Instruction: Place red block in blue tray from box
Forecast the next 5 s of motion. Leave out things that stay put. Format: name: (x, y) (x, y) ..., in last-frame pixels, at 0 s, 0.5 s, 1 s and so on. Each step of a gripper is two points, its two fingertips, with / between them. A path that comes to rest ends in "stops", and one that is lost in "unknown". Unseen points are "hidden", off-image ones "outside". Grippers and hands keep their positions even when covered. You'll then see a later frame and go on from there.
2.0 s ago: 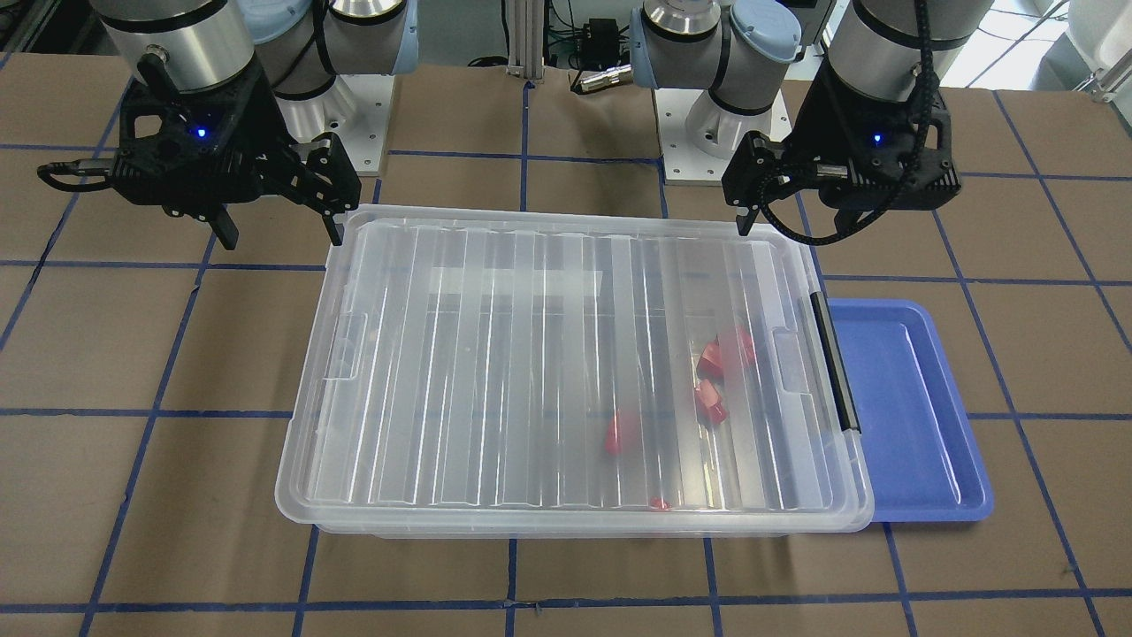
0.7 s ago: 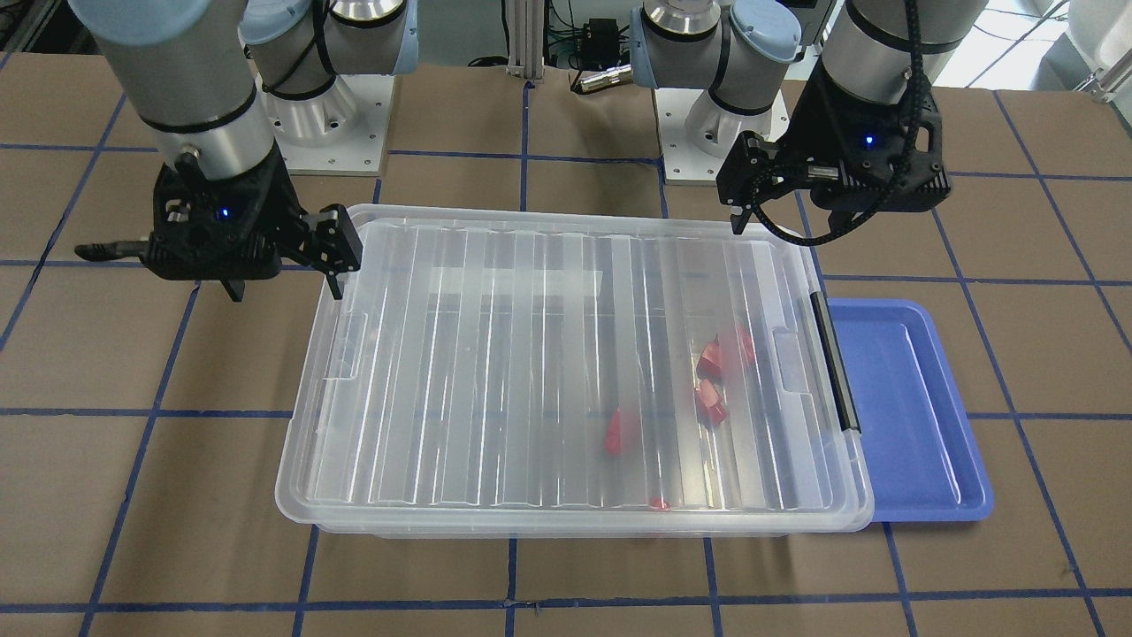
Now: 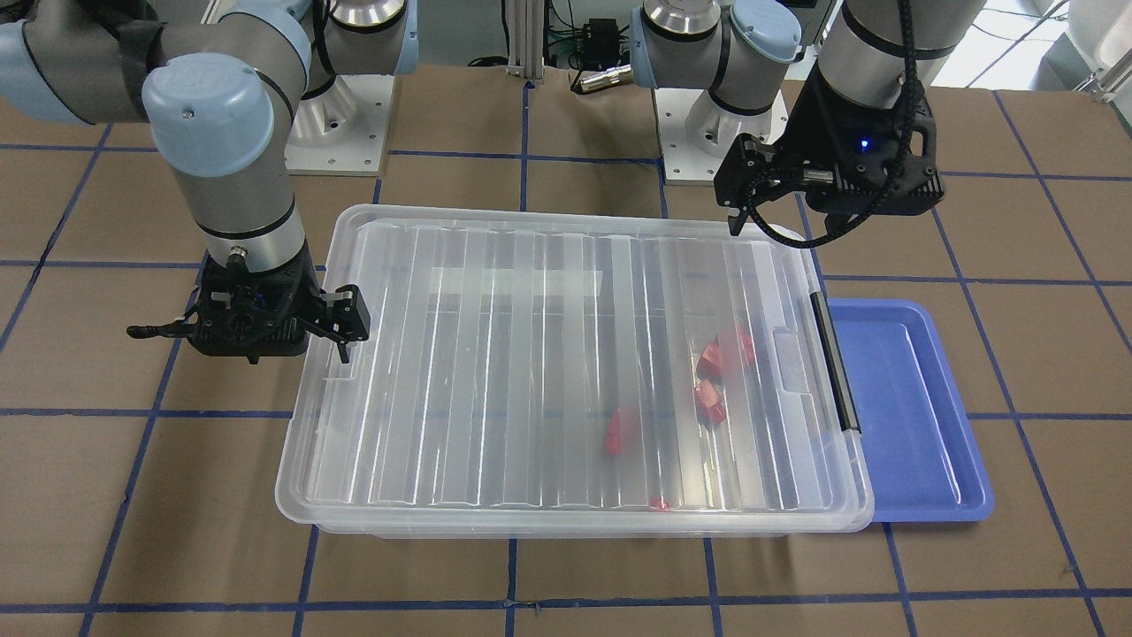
clear plastic box lid: (575, 366) (544, 366) (514, 366) (479, 366) (438, 365) (397, 363) (377, 363) stops
robot's left gripper: (824, 231)/(736, 229) (824, 223)/(736, 221) (823, 227)/(736, 225) (818, 236)/(733, 235) (809, 239)/(726, 238) (764, 248)/(685, 254) (744, 315)/(670, 323) (757, 350)/(690, 366) (746, 373)/(685, 390) (741, 377)/(683, 394) (732, 386)/(676, 401)
robot's right gripper: (342, 355)/(259, 355) (317, 358)/(231, 358) (278, 365)/(191, 362) (221, 369)/(130, 366) (147, 364)/(52, 365) (130, 358)/(33, 361) (236, 292)/(142, 306) (288, 277)/(189, 283) stops

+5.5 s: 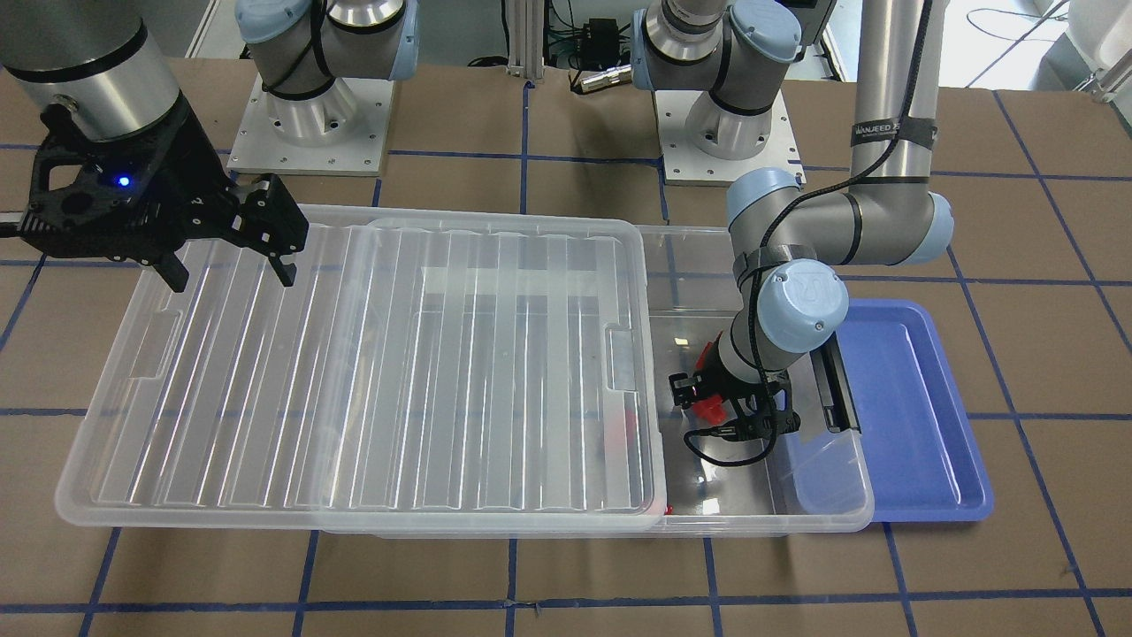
clear plastic box lid: (377, 363) (377, 363) (377, 363) (377, 363) (377, 363) (377, 363) (377, 363) (378, 363) (393, 364) (408, 364) (453, 365)
red block: (707, 403) (729, 394) (751, 384) (790, 386) (855, 403) (912, 420) (884, 425) stops
robot's left gripper: (719, 395)/(681, 402) (719, 403)/(696, 407) (747, 395)/(722, 398) (827, 367)/(798, 366) (926, 385)/(901, 379) (921, 413)/(895, 409) (948, 387)/(879, 374) (894, 295)/(809, 284) (795, 245)/(710, 239) (813, 253)/(729, 251) (828, 250)/(743, 253)
robot's right gripper: (287, 279)/(188, 283) (287, 277)/(188, 282) (288, 278)/(189, 283) (253, 285)/(154, 288) (105, 299)/(7, 303) (73, 321)/outside (102, 317)/(14, 325) (122, 314)/(37, 322) (129, 313)/(45, 321) (143, 314)/(59, 323) (194, 326)/(109, 336)

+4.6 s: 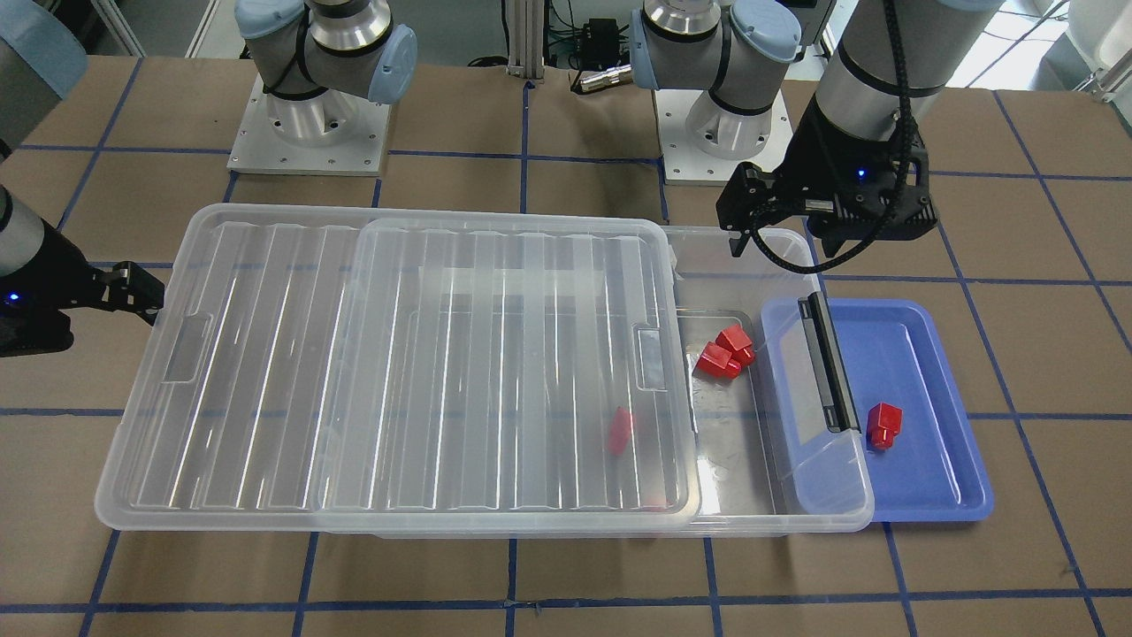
clear plastic box lid: (412, 364) (467, 365) (521, 366) (570, 366) stops
robot's left gripper: (820, 252)/(736, 251) (820, 249)/(736, 252) (801, 246)/(715, 248) stops
robot's right gripper: (153, 317)/(69, 326) (208, 328)/(124, 338) (264, 329)/(182, 341) (298, 324)/(216, 340) (286, 317)/(195, 332) (336, 259)/(239, 276) (344, 259)/(247, 275) (342, 261)/(244, 277) (339, 263)/(240, 277) (337, 266)/(238, 274) (334, 276)/(233, 283)

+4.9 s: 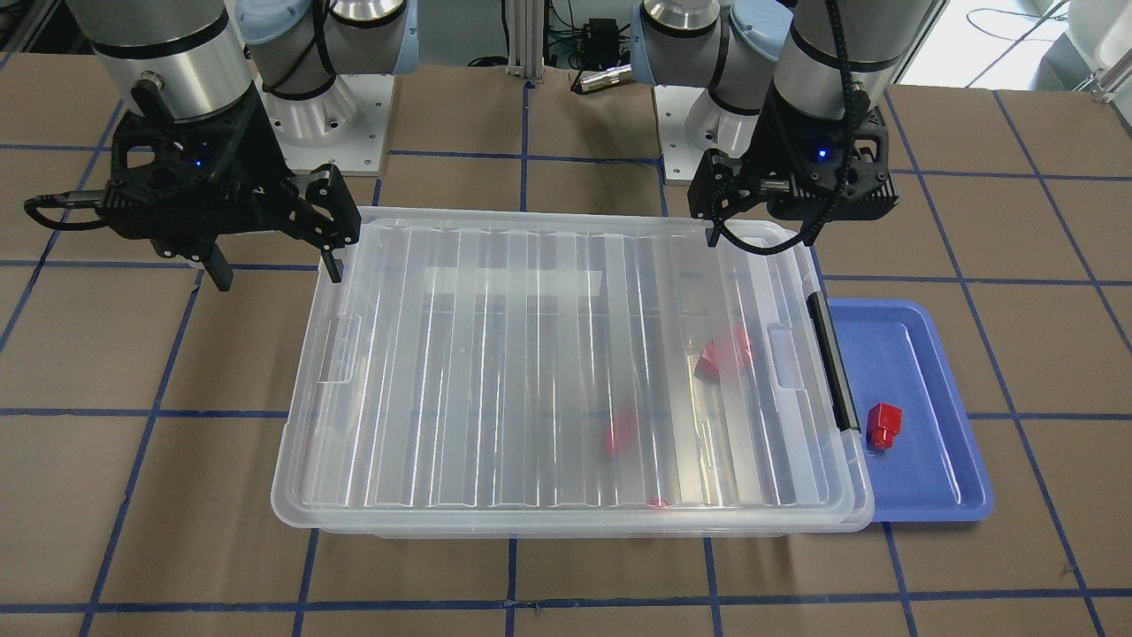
robot's left gripper: (800, 241)/(714, 241) (801, 240)/(715, 241) (802, 240)/(716, 241) (802, 241)/(715, 242) (808, 245)/(721, 242) (831, 250)/(742, 243) (836, 250)/(748, 242) (828, 250)/(740, 240) (826, 243)/(737, 232) (825, 228)/(737, 217) (825, 229)/(736, 217)
robot's right gripper: (334, 275)/(233, 283) (336, 270)/(235, 277) (331, 242)/(234, 247) stops

